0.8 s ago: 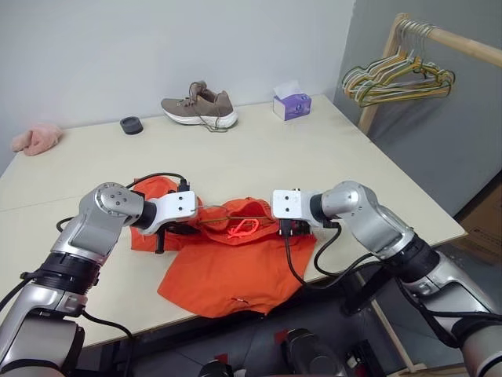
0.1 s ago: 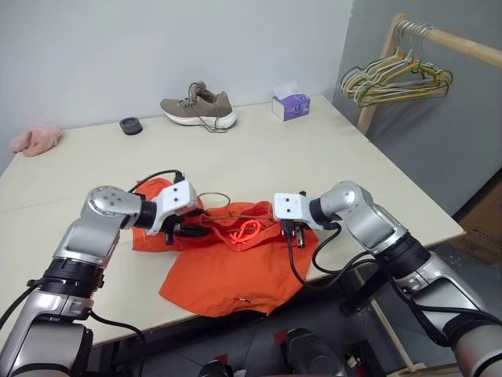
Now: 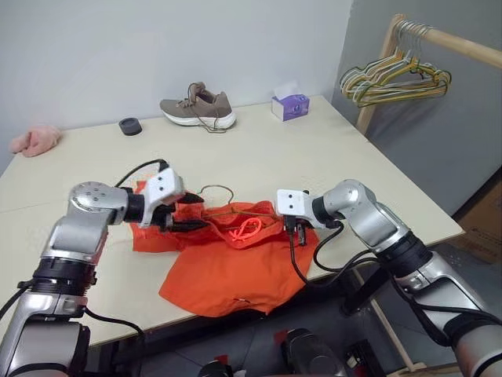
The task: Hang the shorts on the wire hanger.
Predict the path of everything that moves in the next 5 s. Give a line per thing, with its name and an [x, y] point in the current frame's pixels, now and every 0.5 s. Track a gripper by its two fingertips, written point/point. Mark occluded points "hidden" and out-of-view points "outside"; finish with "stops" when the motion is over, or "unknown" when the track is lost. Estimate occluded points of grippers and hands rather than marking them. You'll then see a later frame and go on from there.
orange shorts: [231, 253] [252, 232] [312, 215] [390, 204] [433, 194] [453, 185] [454, 185] [454, 189] [457, 195] [467, 229] [481, 281]
wire hanger: [235, 215] [280, 182] [358, 162] [453, 160] hidden hidden hidden hidden hidden hidden hidden
left gripper: [205, 200]/[210, 225] [168, 186]/[179, 203] [215, 179]/[227, 201] [280, 169]/[295, 201] [318, 160]/[335, 200] [337, 153]/[356, 196] [342, 149]/[362, 192] [349, 149]/[370, 193] [352, 149]/[373, 194] [280, 161]/[311, 193] [160, 182]/[206, 190]
right gripper: [273, 225]/[273, 221] [307, 211]/[308, 208] [366, 205]/[367, 202] [439, 210]/[439, 207] outside outside [486, 169]/[486, 165] [482, 165]/[483, 161] outside outside [284, 181]/[310, 166]

